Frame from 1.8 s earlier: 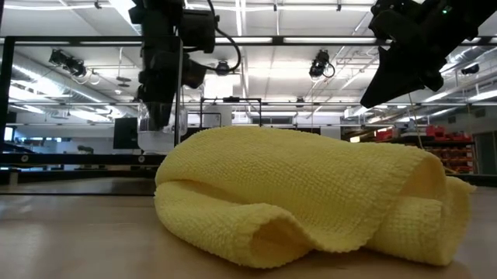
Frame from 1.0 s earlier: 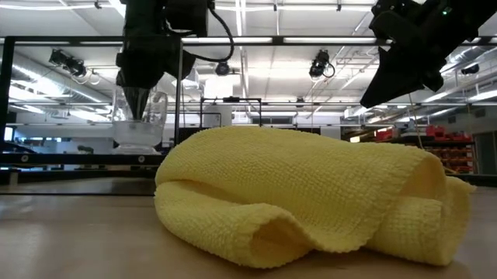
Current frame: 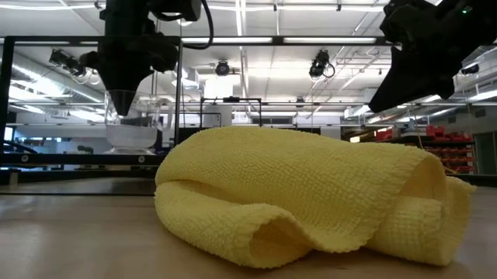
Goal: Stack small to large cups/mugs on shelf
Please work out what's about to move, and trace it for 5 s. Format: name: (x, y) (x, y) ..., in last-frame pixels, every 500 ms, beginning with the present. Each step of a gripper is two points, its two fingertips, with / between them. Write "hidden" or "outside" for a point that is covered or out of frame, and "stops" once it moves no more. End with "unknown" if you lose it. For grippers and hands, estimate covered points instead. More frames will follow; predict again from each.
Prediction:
robot's left gripper: (121, 114)/(121, 114) (118, 115)/(121, 115) (116, 114)/(121, 115) (116, 94)/(121, 92) (131, 68)/(133, 67) (104, 73)/(106, 73) (89, 87)/(90, 87) (83, 95)/(84, 95) stops
robot's right gripper: (372, 110)/(374, 112) (371, 109)/(373, 111) (371, 109)/(373, 111) (370, 109)/(372, 111) (344, 99)/(347, 101) (293, 69)/(296, 72) (273, 99)/(275, 101) (267, 123)/(269, 126) (265, 138)/(268, 141) (263, 150)/(266, 151) (263, 145)/(263, 145)

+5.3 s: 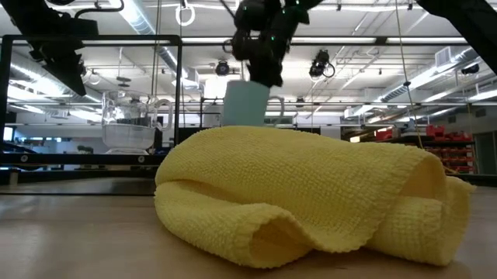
mint green mug: (247, 107) (233, 86) (208, 102) (195, 115) (191, 121) (188, 123) (188, 126) (185, 128) (183, 129) stops
robot's right gripper: (249, 105)/(249, 105) (233, 78)/(233, 78) (210, 101)/(210, 101) (198, 114)/(198, 114) (195, 116)/(195, 116) (193, 116)/(193, 117) (191, 115)/(191, 116) (188, 126)/(188, 127) (185, 122)/(188, 125) (180, 115)/(183, 118) (208, 84)/(210, 86)

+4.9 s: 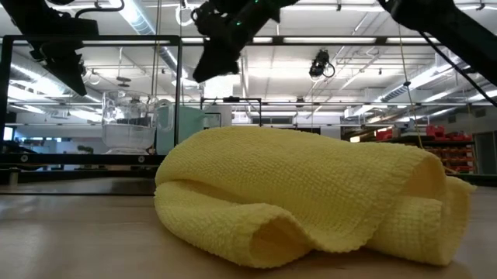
mint green mug: (182, 131) (182, 131) (182, 131) (175, 131) (175, 131) (173, 131) (166, 131) stops
robot's right gripper: (192, 78)/(195, 82) (213, 110)/(214, 110) (209, 120)/(209, 120) (201, 113)/(201, 113) (211, 112)/(211, 112) (207, 119)/(207, 119) (203, 119)/(203, 119) (195, 114)/(195, 114) (203, 119)/(203, 119) (298, 60)/(299, 61) outside/(444, 3)

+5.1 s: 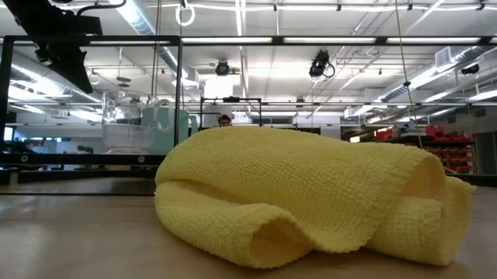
grey mug: hidden hidden hidden hidden hidden hidden hidden (335, 128) (310, 130) (284, 138) hidden
robot's right gripper: outside outside outside outside outside outside outside (391, 126)/(392, 126) (315, 116)/(316, 116) (281, 134)/(281, 134) (267, 146)/(267, 146)

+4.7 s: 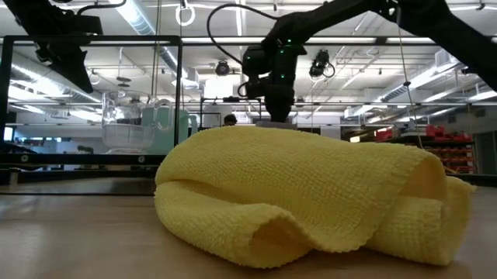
robot's right gripper: (274, 137)/(274, 137) (266, 150)/(266, 150) (255, 143)/(255, 144) (252, 122)/(255, 124) (259, 104)/(261, 107) (270, 151)/(271, 152) (276, 155)/(277, 155) (265, 102)/(268, 104) (262, 121)/(268, 124) (260, 138)/(266, 140) (259, 149)/(265, 151)

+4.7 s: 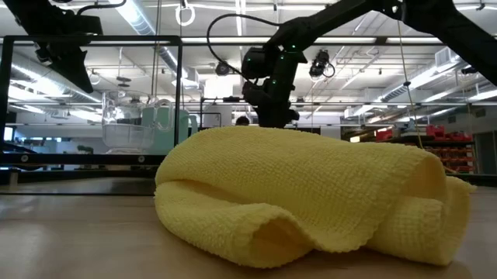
grey mug: hidden hidden hidden (223, 108) (210, 119) (204, 127) (201, 129) (199, 131) (196, 133) stops
robot's left gripper: (91, 92)/(91, 92) (91, 92)/(91, 92) (91, 92)/(91, 92) (91, 92)/(91, 92) (92, 92)/(92, 92) (92, 92)/(92, 92) (92, 92)/(92, 92) (92, 92)/(92, 92) (92, 92)/(92, 92) (92, 92)/(93, 92) (144, 53)/(145, 53)
robot's right gripper: (261, 141)/(266, 143) (259, 149)/(263, 150) (252, 143)/(252, 144) (231, 101)/(231, 101) (213, 110)/(213, 111) (209, 121)/(210, 121) (207, 126)/(207, 126) (204, 125)/(206, 126) (200, 121)/(202, 123) (196, 116)/(199, 118) (213, 90)/(216, 93)

